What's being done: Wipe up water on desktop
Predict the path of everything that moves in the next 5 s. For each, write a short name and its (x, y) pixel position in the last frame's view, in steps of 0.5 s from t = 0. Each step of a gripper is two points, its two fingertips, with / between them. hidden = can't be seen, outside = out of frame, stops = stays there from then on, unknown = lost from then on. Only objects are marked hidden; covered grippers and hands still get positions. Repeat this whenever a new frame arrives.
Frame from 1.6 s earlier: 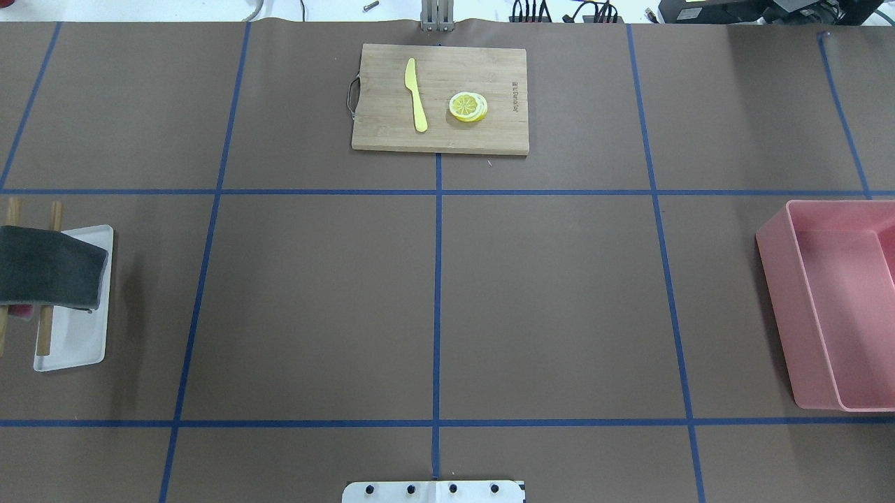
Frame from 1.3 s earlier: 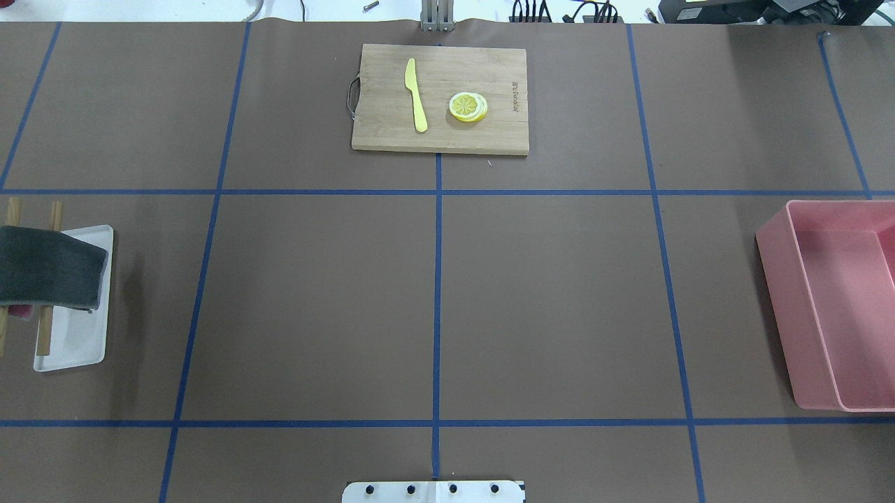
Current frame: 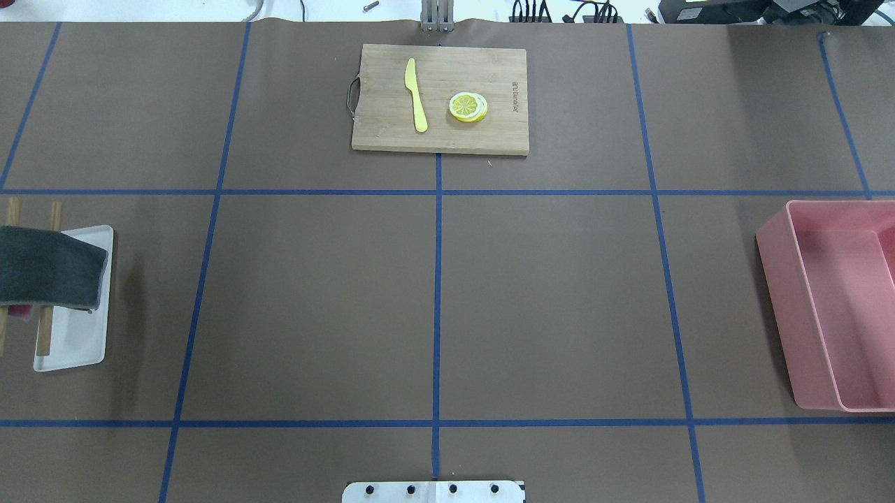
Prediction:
dark gray cloth: (46, 268) (46, 268) (46, 268) (46, 268) (46, 268) (46, 268) (46, 268) (44, 273) (166, 195) (330, 192) (414, 214)
robot's left gripper: outside outside outside outside outside/(8, 251) outside/(8, 260) outside/(0, 264) (10, 255)/(10, 255) (128, 156)/(128, 156) (330, 169)/(331, 168) (418, 193)/(419, 192)
robot's right gripper: outside outside outside outside outside outside outside (876, 202)/outside (757, 174)/(797, 172) (596, 190)/(642, 190) (494, 245)/(545, 236)

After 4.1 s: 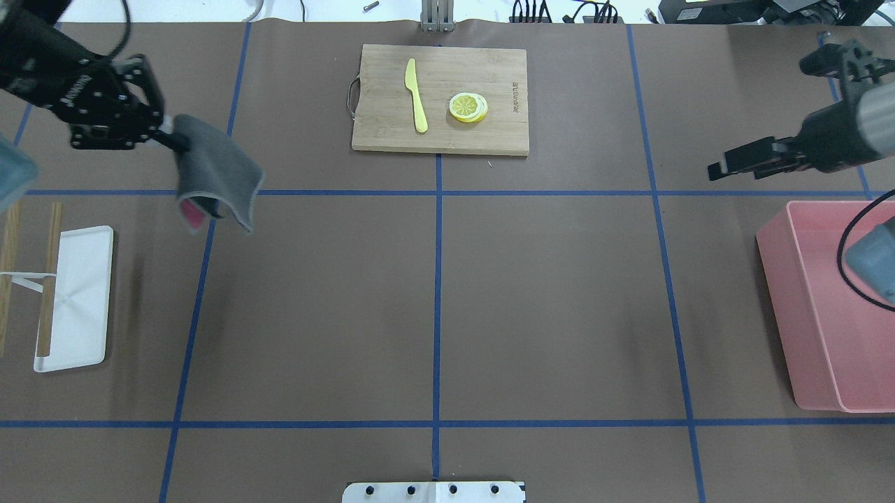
dark gray cloth: (217, 173) (376, 199) (422, 220) (450, 240) (467, 258) (471, 267) (517, 299) (600, 335) (642, 346) (574, 346) (593, 335)
robot's left gripper: (186, 149)/(186, 149) (372, 177)/(372, 177) (429, 199)/(429, 198) (451, 219)/(451, 219) (464, 239)/(464, 239) (468, 251)/(468, 251) (411, 215)/(438, 184) (318, 159)/(361, 110) (264, 122)/(307, 78) (206, 108)/(250, 71) (164, 97)/(211, 65)
robot's right gripper: (711, 175)/(753, 173) (559, 201)/(607, 199) (472, 263)/(524, 252) (449, 290)/(499, 273) (449, 287)/(493, 272) (464, 278)/(469, 276) (490, 290)/(492, 290) (597, 349)/(600, 349) (690, 347)/(693, 347) (561, 352)/(563, 353) (581, 340)/(584, 340)

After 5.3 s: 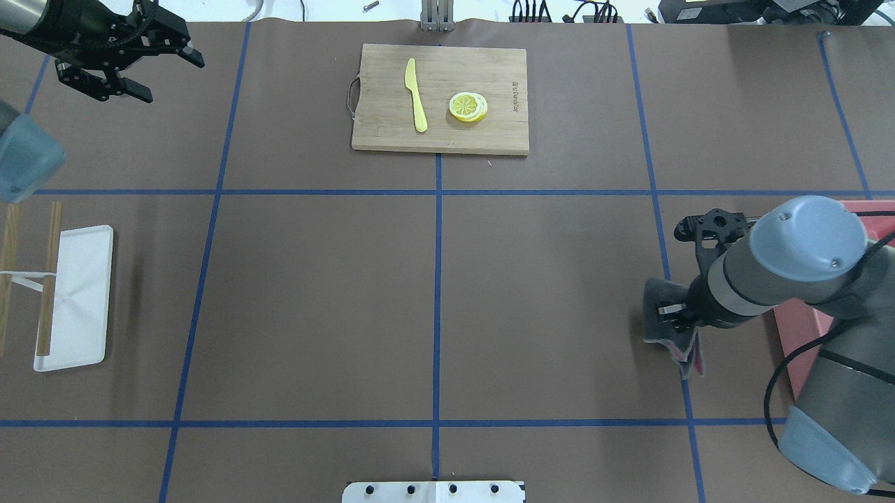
dark gray cloth: (671, 321) (570, 332) (505, 337) (612, 334) (766, 297) (878, 269) (871, 302) stops
robot's left gripper: (151, 96)/(199, 64) (106, 100)/(156, 77) (75, 102)/(125, 85) (73, 102)/(124, 86) (68, 99)/(120, 83) (53, 99)/(106, 86) outside/(47, 108) outside outside stops
robot's right gripper: (672, 327)/(675, 327) (608, 334)/(611, 334) (509, 340)/(512, 340) (669, 339)/(672, 338) (803, 284)/(806, 284) outside outside outside outside outside outside

